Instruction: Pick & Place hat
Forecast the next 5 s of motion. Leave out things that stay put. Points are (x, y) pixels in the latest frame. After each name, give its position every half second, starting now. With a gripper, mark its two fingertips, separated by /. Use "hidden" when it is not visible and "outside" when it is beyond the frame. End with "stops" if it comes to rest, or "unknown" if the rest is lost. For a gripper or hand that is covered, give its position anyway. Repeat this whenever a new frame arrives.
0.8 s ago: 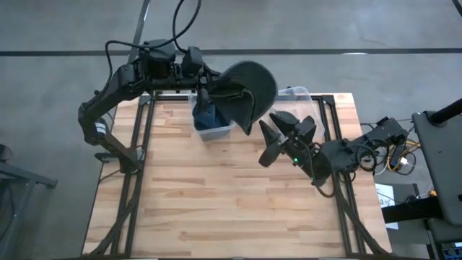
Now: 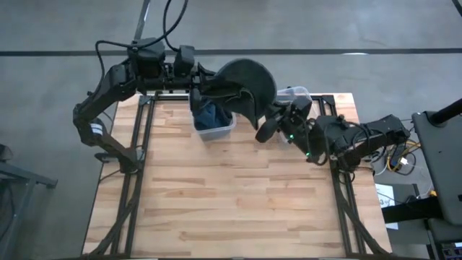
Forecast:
dark green cap: (241, 90) (269, 99) (284, 103) (299, 107) (298, 111) (291, 115) (291, 116) stops
robot's left gripper: (225, 77)/(226, 77) (222, 75)/(224, 78) (216, 75)/(218, 78) (215, 80)/(217, 83) (214, 82)/(216, 85) (214, 82)/(215, 86) (214, 82)/(215, 86) (214, 82)/(215, 86) (214, 82)/(215, 86) (214, 92)/(215, 95) (216, 111)/(216, 111)
robot's right gripper: (259, 99)/(260, 98) (283, 96)/(283, 96) (303, 102)/(303, 102) (315, 101)/(316, 101) (313, 101)/(313, 101) (299, 101)/(299, 101) (298, 101)/(299, 101) (296, 106)/(306, 102) (299, 101)/(312, 99) (278, 105)/(287, 102) (256, 130)/(256, 129)

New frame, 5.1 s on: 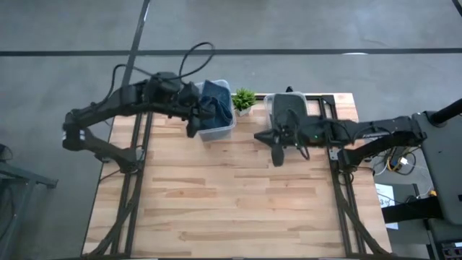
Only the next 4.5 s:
robot's left gripper: (215, 114)/(215, 114) (198, 119)/(198, 119) (195, 144)/(195, 144) (191, 150)/(191, 150) (181, 148)/(181, 149) (174, 150)/(174, 150) (173, 151)/(173, 151) (175, 152)/(175, 152) (179, 155)/(179, 155) (182, 158)/(182, 158)
robot's right gripper: (254, 134)/(254, 134) (261, 149)/(261, 149) (266, 161)/(266, 161) (274, 163)/(274, 163) (283, 162)/(283, 162) (285, 166)/(285, 166) (289, 160)/(289, 160) (294, 161)/(294, 161) (292, 164)/(292, 164) (290, 166)/(290, 166)

